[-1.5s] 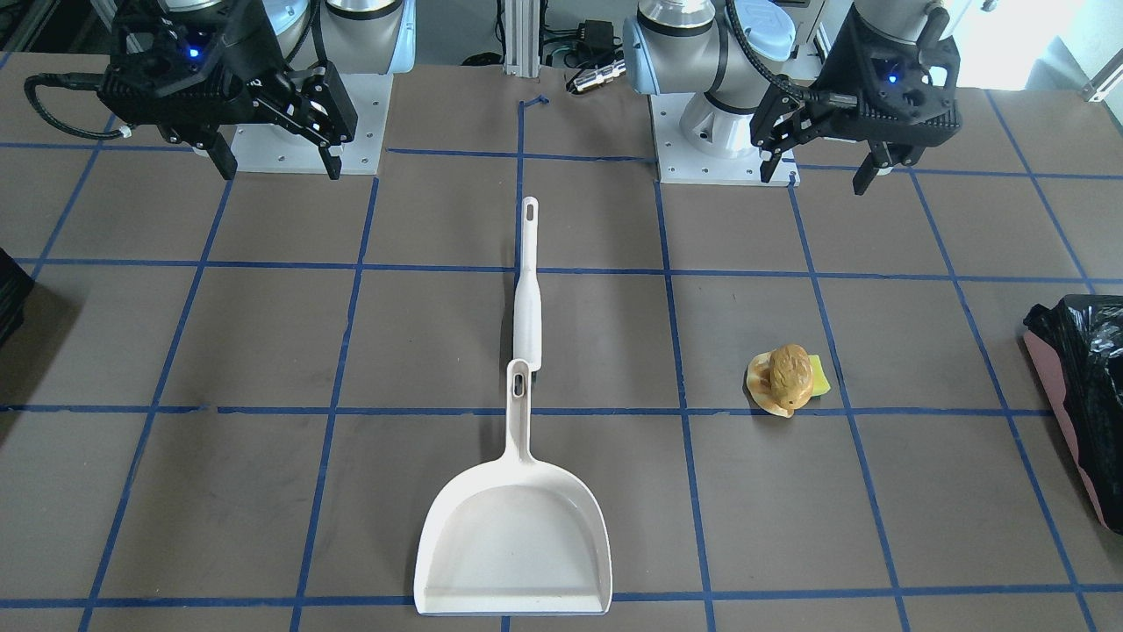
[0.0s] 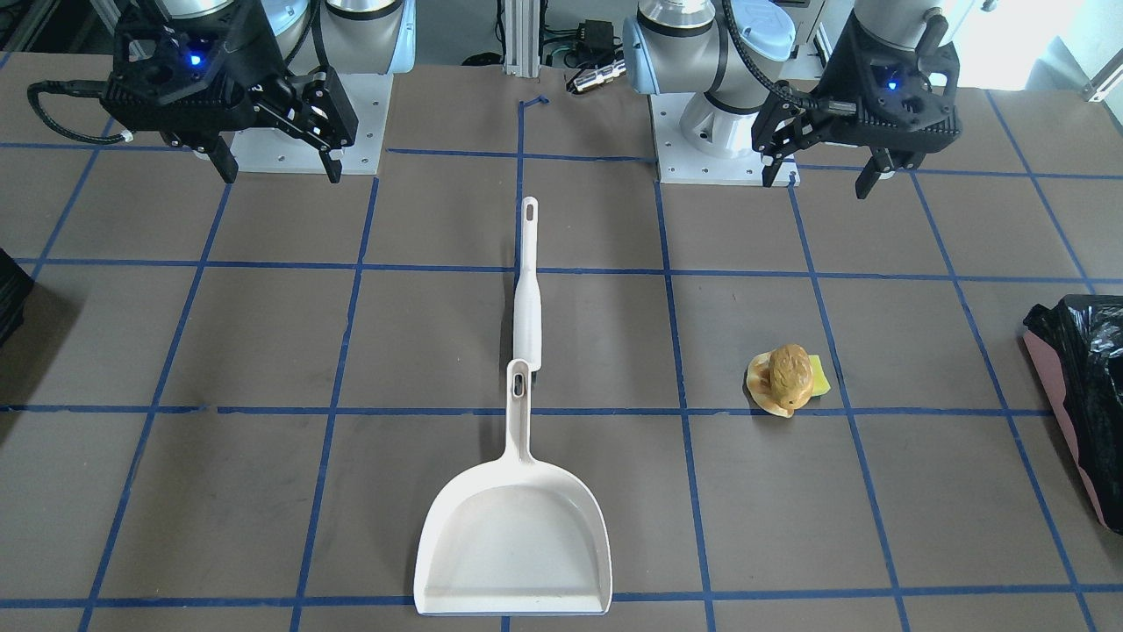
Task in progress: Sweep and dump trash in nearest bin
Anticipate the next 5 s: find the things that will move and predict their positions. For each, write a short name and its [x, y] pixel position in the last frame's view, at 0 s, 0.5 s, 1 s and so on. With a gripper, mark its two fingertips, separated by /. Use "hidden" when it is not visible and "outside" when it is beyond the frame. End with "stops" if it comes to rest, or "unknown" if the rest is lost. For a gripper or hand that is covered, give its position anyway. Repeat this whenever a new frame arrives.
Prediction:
white hand brush: [528, 290] [528, 290] [528, 290] [528, 290] [528, 290] [528, 290] [528, 290] [528, 290] [528, 290] [520, 283] [490, 268]
robot's left gripper: [852, 194]/[767, 184] [850, 197]/[766, 186] [851, 198]/[767, 187] [856, 220]/[772, 210] [858, 280]/[773, 273] [824, 355]/[736, 350] [720, 412]/[637, 407] [639, 429]/[561, 425] [582, 445]/[508, 443] [565, 427]/[498, 425] [561, 408]/[500, 405]
robot's right gripper: [334, 177]/[237, 176] [335, 177]/[239, 176] [337, 181]/[243, 180] [351, 180]/[258, 181] [455, 171]/[373, 175] [526, 192]/[460, 198] [544, 206]/[488, 209] [551, 215]/[505, 217] [539, 219]/[515, 219] [534, 216]/[518, 216] [523, 191]/[507, 187]

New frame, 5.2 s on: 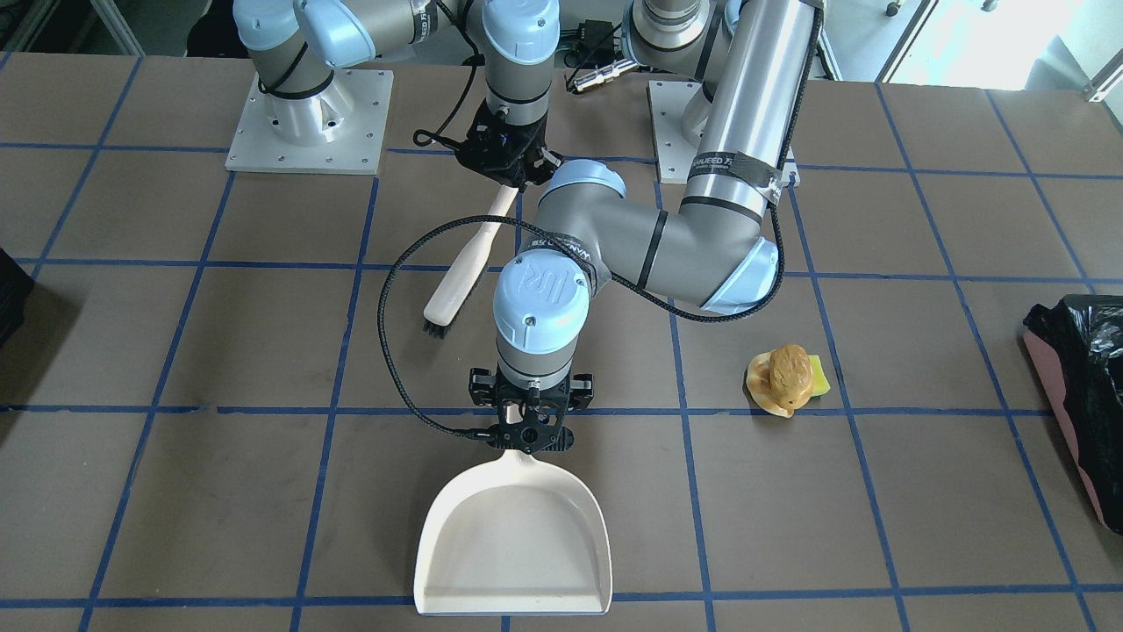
white hand brush: [467, 262] [462, 258] [457, 255] [456, 255] [456, 257] [456, 258] [457, 258] [458, 258] [483, 277] [513, 299] [560, 315]
white dustpan: [514, 525] [513, 525] [512, 525] [582, 515] [670, 503] [758, 491] [827, 452] [892, 406] [912, 391] [924, 381] [927, 378]
robot's left gripper: [558, 407]/[501, 404] [539, 408]/[516, 407] [546, 407]/[522, 403] [640, 418]/[615, 411] [750, 420]/[725, 407] [850, 405]/[827, 387] [932, 380]/[913, 360] [1007, 358]/[990, 337] [1051, 347]/[1038, 325] [1054, 355]/[1045, 334] [1048, 372]/[1039, 351]
robot's right gripper: [521, 188]/[505, 182] [521, 191]/[506, 182] [521, 191]/[507, 182] [521, 192]/[507, 182] [522, 193]/[508, 184] [522, 193]/[508, 184] [523, 193]/[508, 184] [526, 194]/[512, 185] [529, 194]/[514, 185] [560, 216]/[544, 206] [639, 256]/[624, 246]

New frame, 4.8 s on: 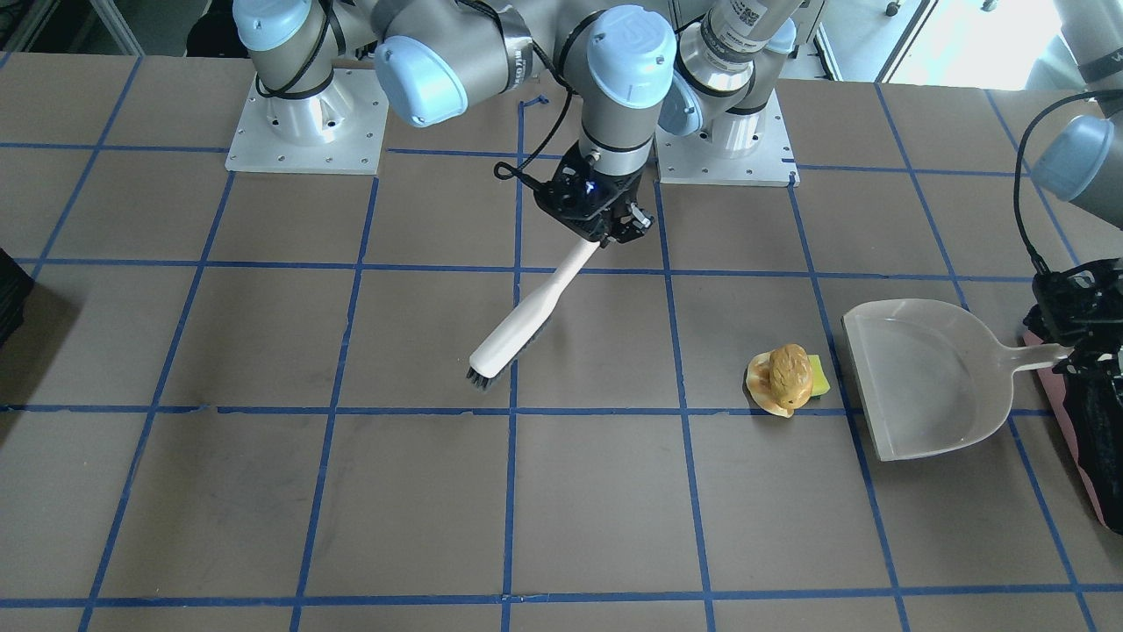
white hand brush: [532, 312] [608, 319] [681, 325] [706, 328] [735, 332] [781, 342] [822, 351] [839, 355] [786, 344] [702, 339] [618, 335]
white dustpan: [932, 376] [919, 383] [906, 390] [893, 387] [881, 384] [881, 384] [881, 385] [881, 388] [883, 391] [920, 390] [958, 389]
brown potato-like lump: [790, 372] [790, 372] [789, 372] [784, 371] [786, 371] [831, 377] [869, 375] [877, 351] [859, 362] [897, 360] [935, 358]
curved croissant piece: [767, 386] [767, 386] [766, 386] [761, 386] [763, 387] [812, 396] [856, 401] [878, 399] [854, 413] [894, 411] [934, 409]
yellow sponge piece: [811, 376] [811, 376] [810, 376] [805, 374] [808, 375] [863, 391] [907, 401] [910, 389] [905, 393] [945, 391] [986, 390]
robot's left gripper: [1054, 367]/[1045, 346] [1038, 376]/[1029, 355] [1023, 381]/[1014, 361] [998, 382]/[989, 361] [988, 379]/[980, 359] [989, 379]/[980, 359] [990, 379]/[982, 359] [987, 381]/[979, 361] [983, 385]/[975, 365] [1000, 389]/[991, 369] [1043, 388]/[1031, 368]
robot's right gripper: [602, 243]/[586, 232] [698, 273]/[683, 262] [745, 268]/[732, 256] [771, 269]/[757, 257] [782, 270]/[768, 260] [790, 259]/[773, 254] [798, 265]/[782, 268] [796, 271]/[781, 276] [767, 257]/[751, 257] [705, 255]/[689, 252] [615, 251]/[598, 250]

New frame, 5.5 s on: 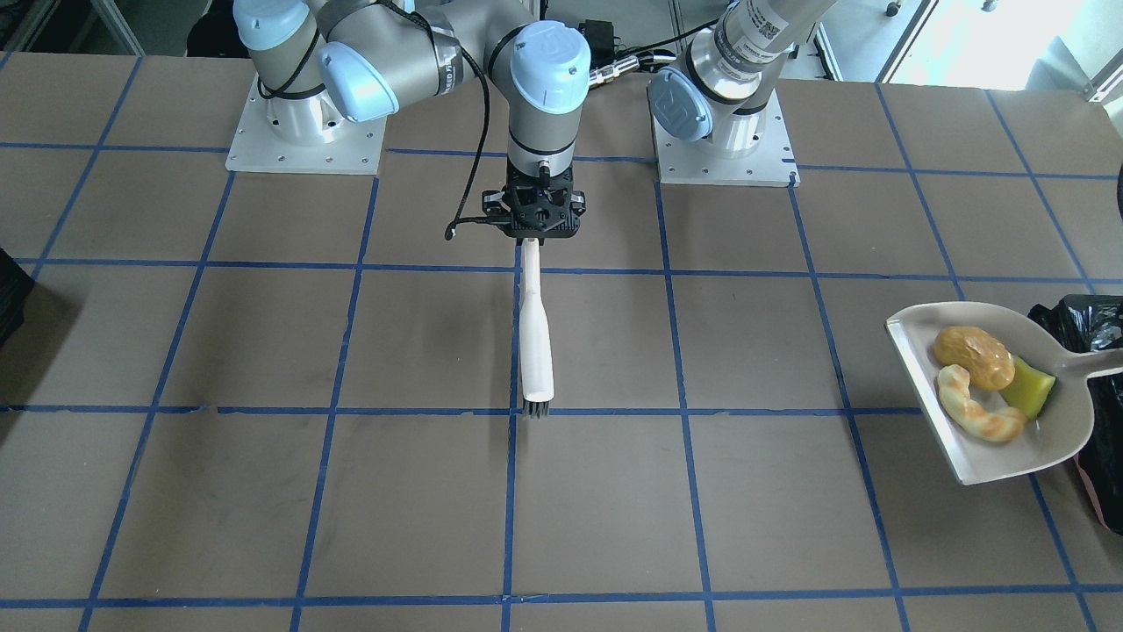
white hand brush: [533, 330] [517, 329] [509, 325] [506, 319] [504, 313] [507, 306] [510, 299] stops
white dustpan: [995, 388] [1073, 397] hidden hidden hidden hidden hidden hidden hidden hidden hidden
brown potato-like lump: [974, 356] [1059, 364] hidden hidden hidden hidden hidden hidden hidden hidden hidden
curved croissant piece: [974, 407] [1061, 416] hidden hidden hidden hidden hidden hidden hidden hidden hidden
yellow sponge piece: [1027, 388] hidden hidden hidden hidden hidden hidden hidden [1118, 374] stops
robot's left gripper: [1115, 375]/[1101, 353] outside outside outside outside outside outside outside outside outside outside
robot's right gripper: [538, 242]/[520, 241] [524, 243]/[507, 242] [530, 229]/[513, 227] [531, 223]/[514, 220] [531, 224]/[514, 221] [534, 227]/[509, 223] [545, 233]/[486, 226] [553, 211]/[483, 209] [545, 146]/[466, 147] [439, 163]/[349, 167] [346, 169]/[248, 176]

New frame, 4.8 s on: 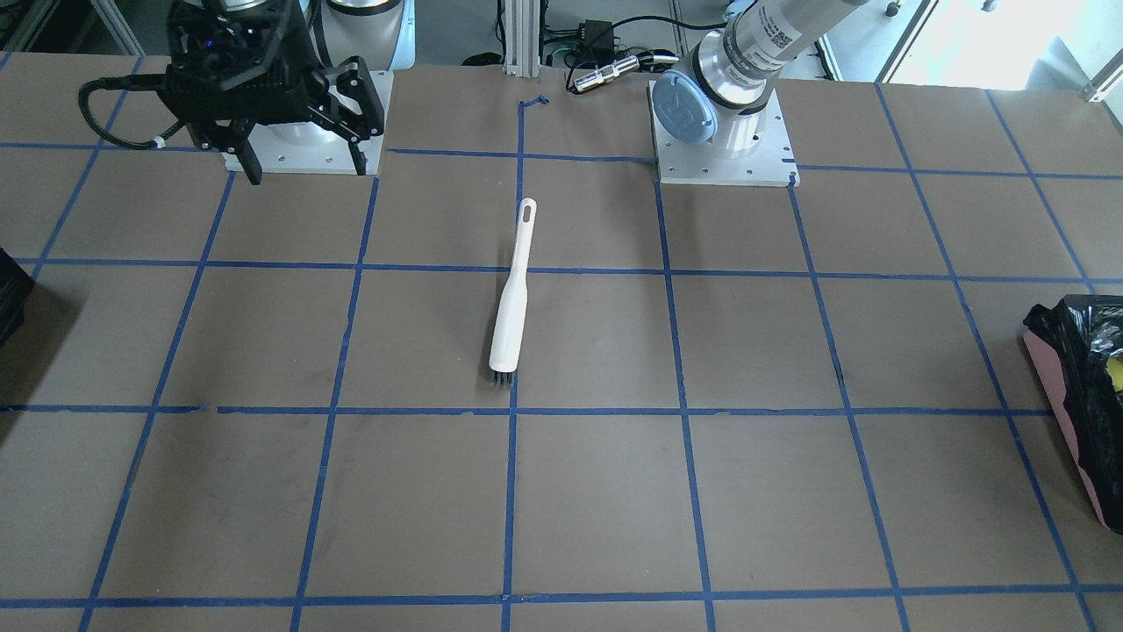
white dustpan: hidden hidden [1042, 516] [985, 529] [867, 539] [736, 530] [605, 522] [544, 529] [518, 534] stops
robot's left gripper: outside outside outside [1051, 412]/[1018, 400] [869, 415]/[838, 407] [741, 392]/[714, 385] [653, 390]/[627, 383] [589, 403]/[563, 398] [555, 416]/[530, 412] [548, 419]/[523, 416] [544, 416]/[519, 413]
robot's right gripper: [361, 172]/[265, 179] [341, 169]/[243, 176] [339, 171]/[241, 177] [340, 180]/[241, 187] [338, 210]/[239, 217] [338, 226]/[239, 233] [340, 230]/[241, 237] [339, 239]/[239, 246] [338, 242]/[237, 250] stops

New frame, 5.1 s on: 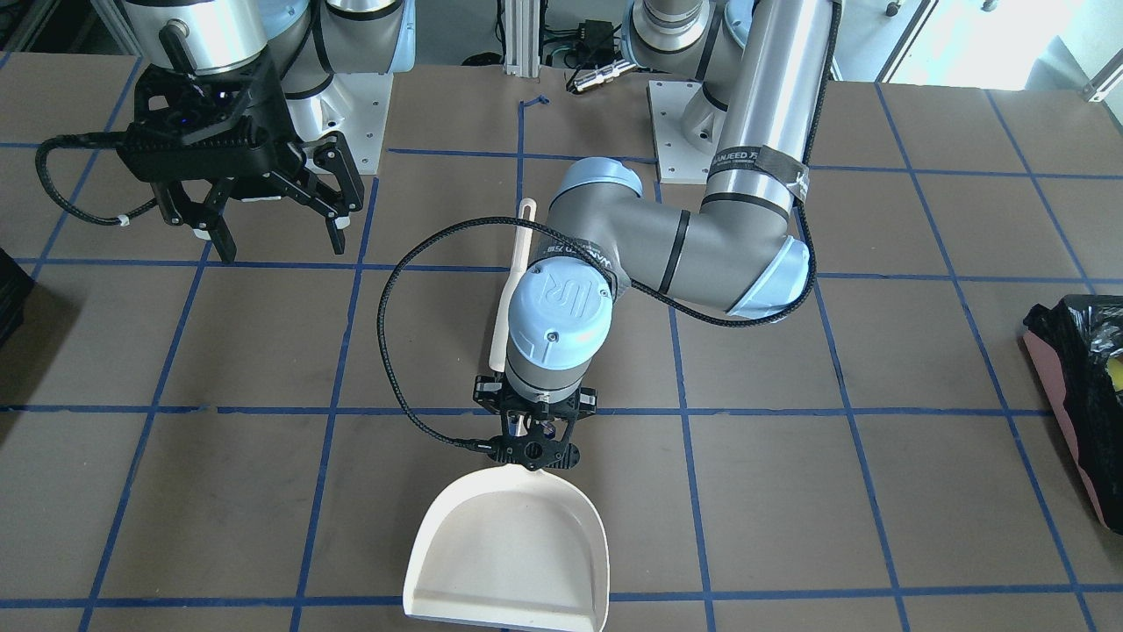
robot's left gripper: [542, 415]/[518, 413] [537, 415]/[514, 412] [533, 413]/[507, 410] [556, 415]/[488, 406] [586, 404]/[512, 396] [671, 398]/[593, 393] [780, 374]/[699, 378] [886, 334]/[806, 351] [913, 286]/[831, 296] [790, 219]/[709, 216] [772, 207]/[693, 203]
robot's right gripper: [337, 251]/[235, 258] [337, 251]/[236, 258] [338, 257]/[237, 264] [338, 263]/[237, 271] [338, 264]/[237, 272] [339, 264]/[238, 271] [340, 264]/[239, 272] [341, 265]/[240, 273] [341, 267]/[240, 274] [338, 274]/[235, 282] [338, 276]/[235, 283]

